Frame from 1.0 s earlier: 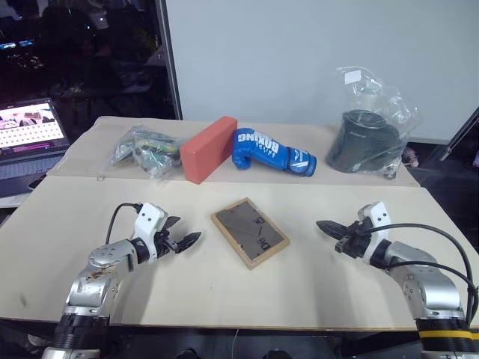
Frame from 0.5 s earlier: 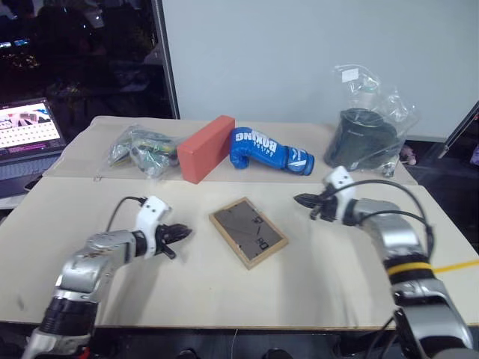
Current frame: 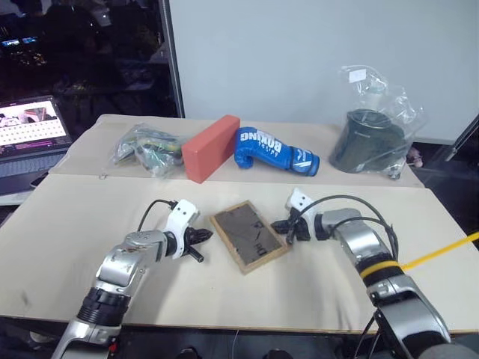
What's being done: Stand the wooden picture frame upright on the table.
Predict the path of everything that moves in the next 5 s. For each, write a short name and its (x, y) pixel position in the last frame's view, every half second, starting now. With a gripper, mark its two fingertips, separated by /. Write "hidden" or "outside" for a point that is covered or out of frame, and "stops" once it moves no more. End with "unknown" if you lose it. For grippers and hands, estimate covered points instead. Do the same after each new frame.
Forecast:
wooden picture frame: (249, 236) (237, 247) (237, 247) (237, 247) (237, 246) (238, 243) (241, 235) (241, 228) (234, 214) (235, 211) (244, 218)
left gripper: (213, 233)/(210, 231) (206, 241)/(203, 238) (193, 242)/(188, 241) (223, 261)/(213, 266) (234, 260)/(225, 264) (232, 260)/(224, 265) (230, 254)/(222, 258) (227, 247)/(220, 251) (219, 233)/(213, 238) (221, 230)/(214, 235) (230, 236)/(223, 241)
right gripper: (270, 226)/(273, 224) (266, 254)/(269, 251) (277, 254)/(279, 251) (274, 257)/(276, 254) (265, 261)/(268, 259) (272, 227)/(277, 220) (270, 222)/(275, 208) (276, 229)/(281, 207) (295, 233)/(302, 204) (291, 216)/(300, 184) (268, 209)/(270, 175)

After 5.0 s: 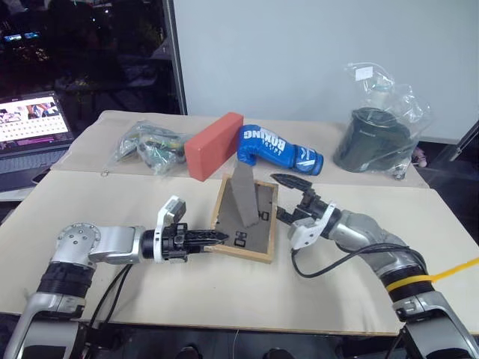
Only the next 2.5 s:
wooden picture frame: (244, 218) (248, 218) (248, 211) (258, 179) (258, 199) (259, 208)
left gripper: (230, 236)/(223, 241) (231, 239)/(224, 243) (198, 230)/(187, 226) (187, 206)/(172, 194) (193, 202)/(177, 190) (198, 200)/(180, 187)
right gripper: (268, 209)/(270, 175) (265, 199)/(261, 182) (268, 200)/(266, 184) (255, 200)/(261, 194) (249, 227)/(256, 223) (248, 238)/(254, 236)

